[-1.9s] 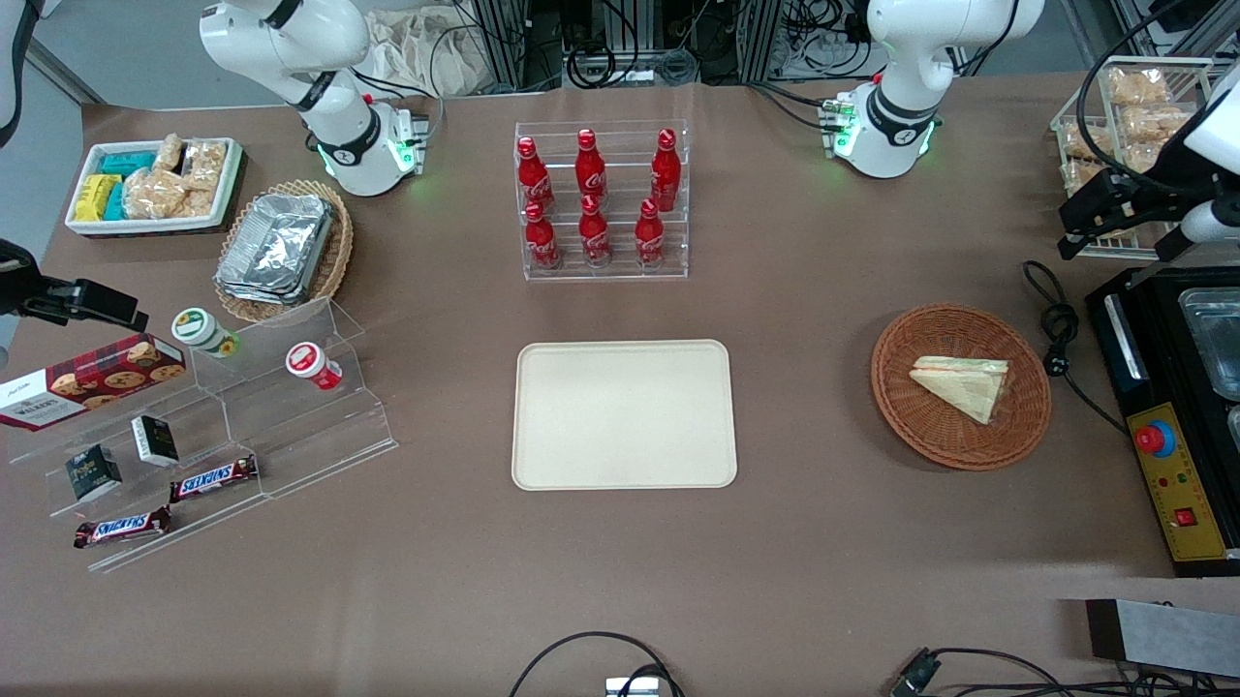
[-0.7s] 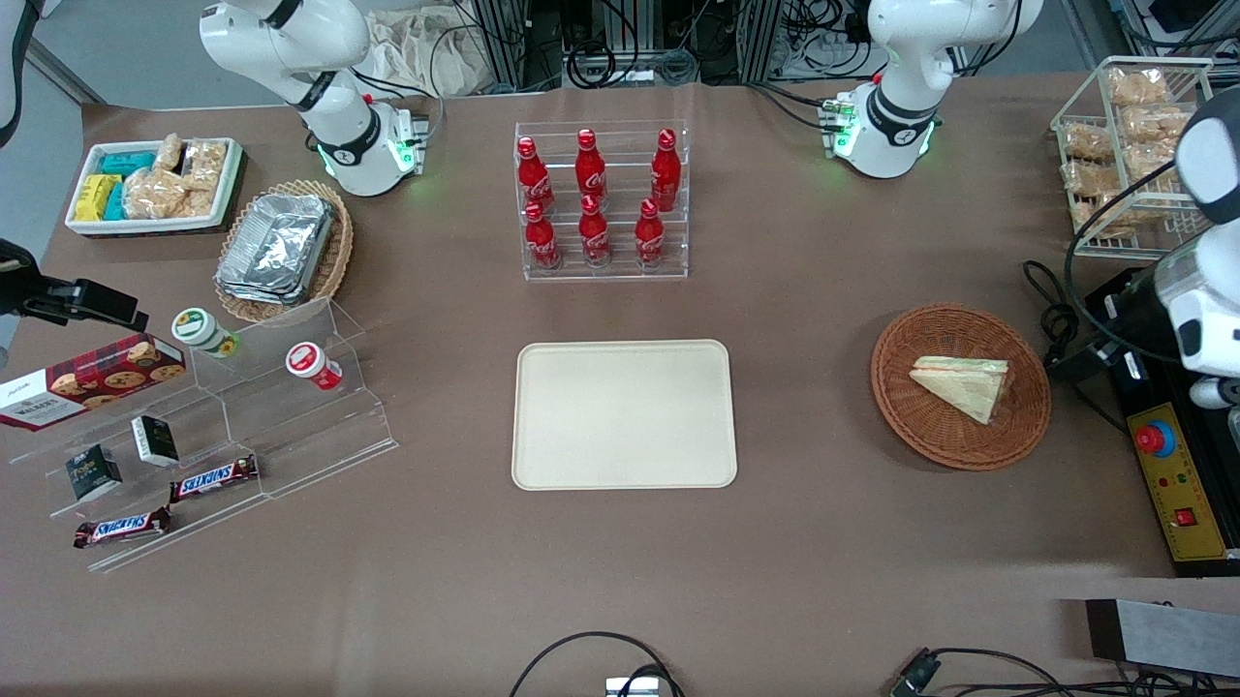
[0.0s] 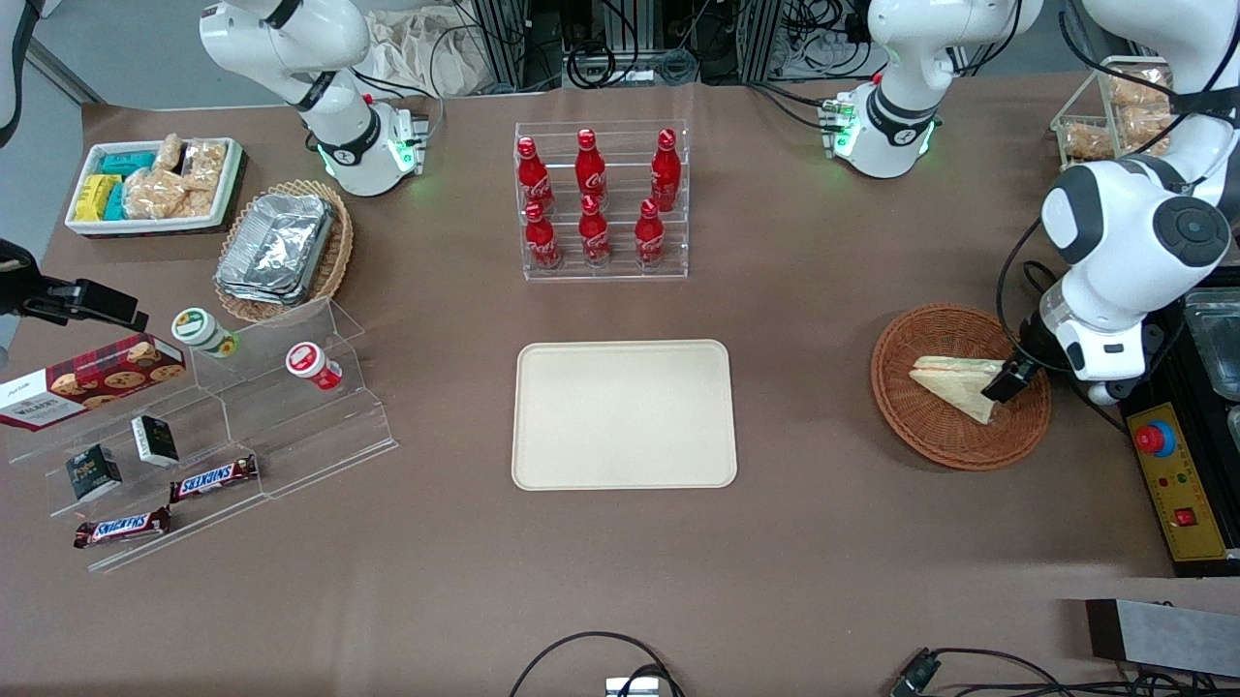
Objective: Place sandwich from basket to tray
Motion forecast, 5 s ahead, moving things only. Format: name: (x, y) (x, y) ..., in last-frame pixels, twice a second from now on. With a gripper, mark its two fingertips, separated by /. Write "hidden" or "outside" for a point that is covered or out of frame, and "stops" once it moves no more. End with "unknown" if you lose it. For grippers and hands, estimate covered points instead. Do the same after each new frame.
triangular wrapped sandwich: (965, 383) (965, 383) (965, 383) (965, 383) (963, 383) (979, 363) (957, 360) (893, 366) (832, 380) (766, 400) (730, 408)
gripper: (989, 394)/(1017, 354) (984, 393)/(1008, 354) (985, 394)/(1007, 355) (979, 396)/(999, 362) (980, 389)/(988, 376) (999, 366)/(1007, 361) (982, 360)/(994, 358) (901, 362)/(914, 362) (839, 374)/(850, 375) (766, 396)/(776, 396) (732, 407)/(741, 407)

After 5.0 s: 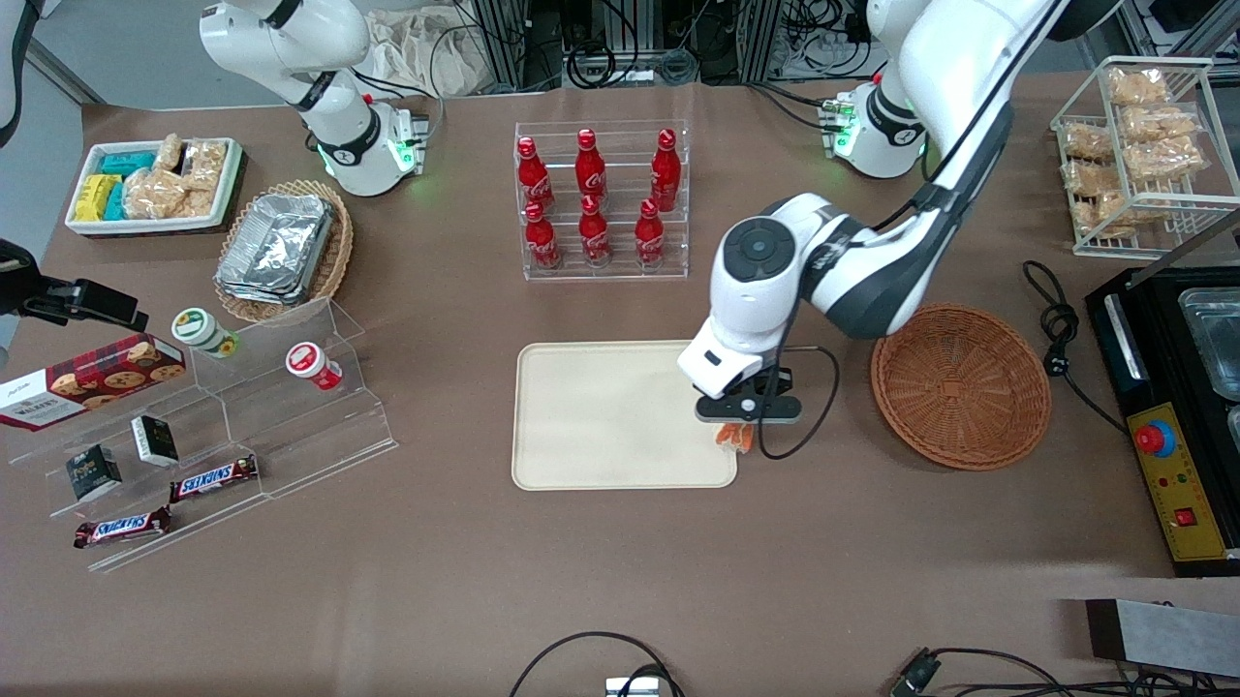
triangular wrapped sandwich: (732, 409) (705, 403) (688, 399) (686, 401) (686, 401) hidden hidden (686, 401) stops
gripper: (735, 406)/(744, 406) (703, 402)/(712, 403) (691, 401)/(700, 402) (681, 403)/(690, 404) (677, 408)/(698, 410) (661, 415)/(715, 418) (711, 429)/(772, 421) (810, 444)/(880, 429) (904, 446)/(981, 435) (1013, 406)/(1096, 403) (1044, 344)/(1131, 340)

